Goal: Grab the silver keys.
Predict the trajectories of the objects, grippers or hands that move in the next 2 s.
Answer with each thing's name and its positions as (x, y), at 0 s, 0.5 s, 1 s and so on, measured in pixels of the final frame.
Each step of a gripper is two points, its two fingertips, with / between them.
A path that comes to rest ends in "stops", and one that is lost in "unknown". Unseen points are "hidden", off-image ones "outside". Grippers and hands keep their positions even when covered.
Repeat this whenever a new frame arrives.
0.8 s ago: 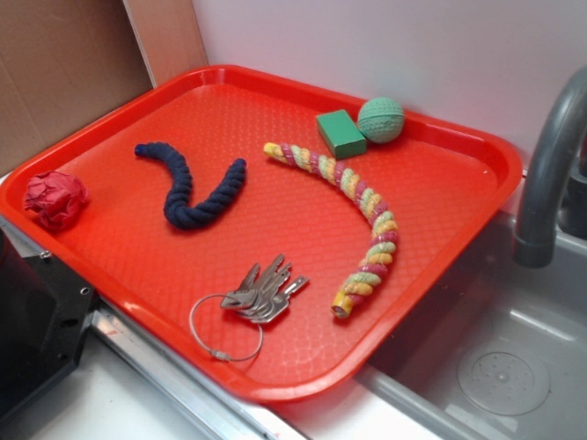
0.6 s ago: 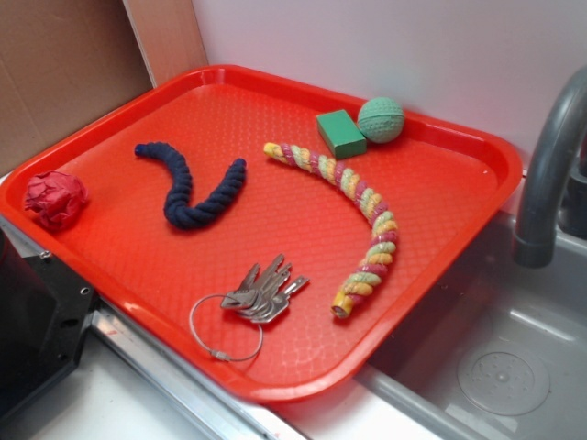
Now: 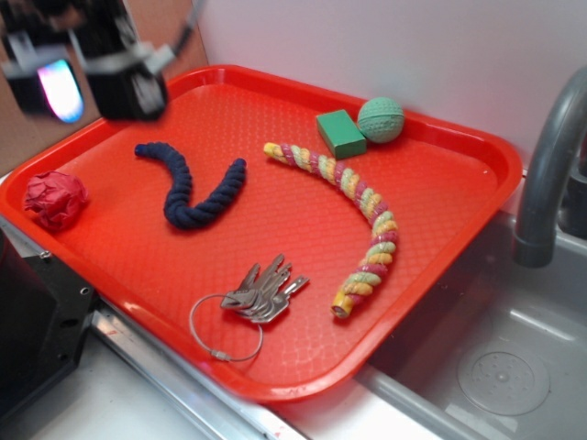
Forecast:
silver keys on a wire ring: (253, 302) (248, 295) (223, 260) (198, 224) (173, 189)
robot's right gripper: (73, 127)/(139, 129) (164, 321)/(228, 342) (218, 348)/(273, 371) (233, 351)/(256, 362) (174, 145)/(190, 150)

